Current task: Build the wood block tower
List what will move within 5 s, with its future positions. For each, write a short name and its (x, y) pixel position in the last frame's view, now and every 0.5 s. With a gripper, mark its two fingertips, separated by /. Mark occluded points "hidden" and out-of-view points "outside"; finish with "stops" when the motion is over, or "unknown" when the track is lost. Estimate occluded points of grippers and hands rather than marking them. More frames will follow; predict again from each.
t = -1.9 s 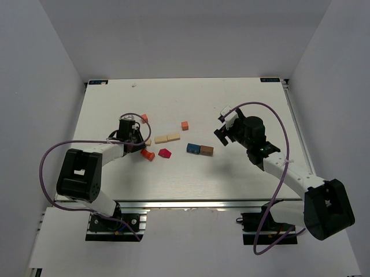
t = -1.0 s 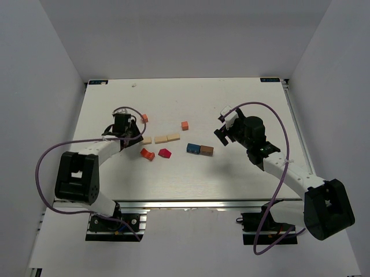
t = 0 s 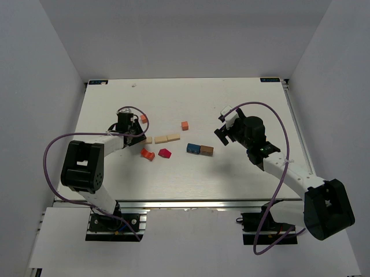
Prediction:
robot's left gripper: (138, 140)/(145, 137) (139, 141)/(146, 138) (142, 141)/(147, 138) (142, 141)/(147, 138) (142, 141)/(148, 138) (141, 142)/(148, 138) (135, 133)/(147, 127) (123, 133)/(139, 124) (124, 139)/(139, 130) stops
robot's right gripper: (218, 131)/(232, 118) (218, 131)/(232, 118) (218, 131)/(232, 118) (218, 131)/(232, 118) (218, 131)/(232, 118) (218, 131)/(232, 118) (217, 133)/(229, 119) (207, 148)/(213, 131) (201, 154)/(204, 137) (199, 155)/(201, 140) (199, 155)/(201, 141)

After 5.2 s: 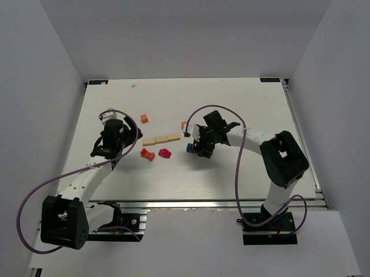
blue and brown block: (200, 149) (200, 149) (200, 149) (200, 149) (194, 143) (185, 136) (167, 131) (162, 133) (161, 136) stops
robot's right gripper: (198, 155)/(201, 141) (198, 154)/(200, 143) (199, 152)/(200, 146) (198, 152)/(199, 146) (196, 149)/(196, 144) (182, 138)/(183, 132) (164, 133)/(163, 127) (161, 137)/(160, 131) (161, 139)/(159, 134) stops

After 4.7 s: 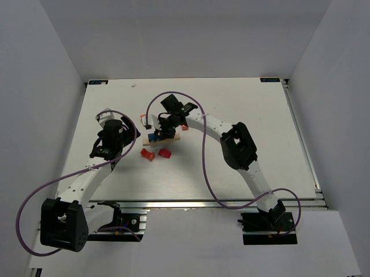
robot's left gripper: (120, 139)/(136, 129) (121, 139)/(136, 129) (120, 139)/(136, 129) (120, 139)/(136, 129) (120, 139)/(136, 129) (120, 139)/(136, 129) (120, 139)/(136, 129) (123, 138)/(138, 128) (129, 152)/(142, 144) (130, 153)/(143, 146) (134, 157)/(143, 152)
robot's right gripper: (161, 139)/(159, 133) (160, 140)/(159, 134) (160, 140)/(159, 134) (160, 139)/(159, 134) (160, 140)/(159, 133) (159, 142)/(158, 132) (161, 147)/(158, 131) (159, 134)/(158, 114) (180, 142)/(190, 126) (190, 144)/(203, 132) (192, 141)/(205, 131)

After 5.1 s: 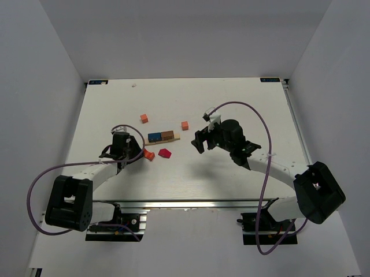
red-orange arch block: (147, 155) (147, 154) (147, 154) (147, 154) (151, 149) (162, 137) (162, 137) (166, 138) (192, 143) (216, 149) (222, 155)
robot's left gripper: (136, 156)/(143, 152) (135, 155)/(144, 151) (136, 151)/(146, 148) (142, 149)/(144, 149) (147, 146)/(148, 145) (158, 132)/(159, 132) (158, 133)/(159, 132) (157, 135)/(160, 133) (146, 132)/(157, 125) (140, 137)/(153, 130) (140, 138)/(152, 130)
robot's right gripper: (192, 141)/(205, 131) (193, 142)/(205, 132) (193, 143)/(205, 133) (194, 144)/(204, 135) (192, 153)/(200, 141) (170, 158)/(173, 142) (161, 145)/(164, 130) (160, 141)/(161, 133) (190, 144)/(193, 139) (214, 151)/(217, 146) (212, 157)/(217, 147)

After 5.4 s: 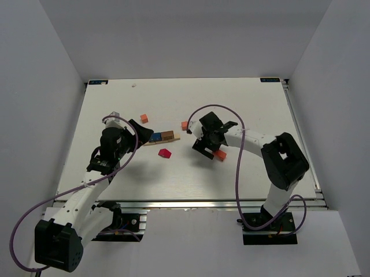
red-orange arch block: (220, 155) (220, 155) (218, 155) (217, 154) hidden (171, 128) (166, 130) (163, 131) stops
robot's left gripper: (140, 139)/(152, 131) (138, 139)/(151, 130) (136, 138)/(149, 130) (135, 139)/(148, 130) (132, 140)/(145, 131) (128, 146)/(142, 135) (127, 147)/(140, 137) stops
robot's right gripper: (207, 155)/(215, 140) (210, 149)/(220, 135) (213, 157)/(221, 147) (216, 156)/(220, 152) (209, 147)/(212, 142) (180, 135)/(180, 129) (165, 133)/(164, 126) (161, 135)/(159, 129) stops

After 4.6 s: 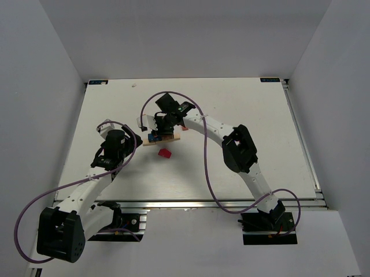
small orange cube: hidden hidden hidden hidden (144, 118) (144, 118) (144, 118) hidden (145, 118) (141, 102) (153, 119)
robot's left gripper: (125, 148)/(139, 137) (125, 148)/(139, 137) (125, 148)/(139, 137) (125, 148)/(139, 137) (125, 147)/(139, 136) (123, 122)/(138, 112) (138, 109)/(151, 114) (140, 114)/(149, 120) (142, 116)/(146, 120) (139, 104)/(145, 104) (140, 118)/(147, 116)
robot's right gripper: (160, 136)/(159, 130) (160, 136)/(159, 129) (161, 137)/(159, 128) (158, 137)/(156, 127) (157, 131)/(155, 113) (174, 130)/(180, 111) (190, 131)/(199, 114) (196, 134)/(206, 118) (197, 136)/(207, 120) (200, 141)/(211, 126) (212, 133)/(229, 122)

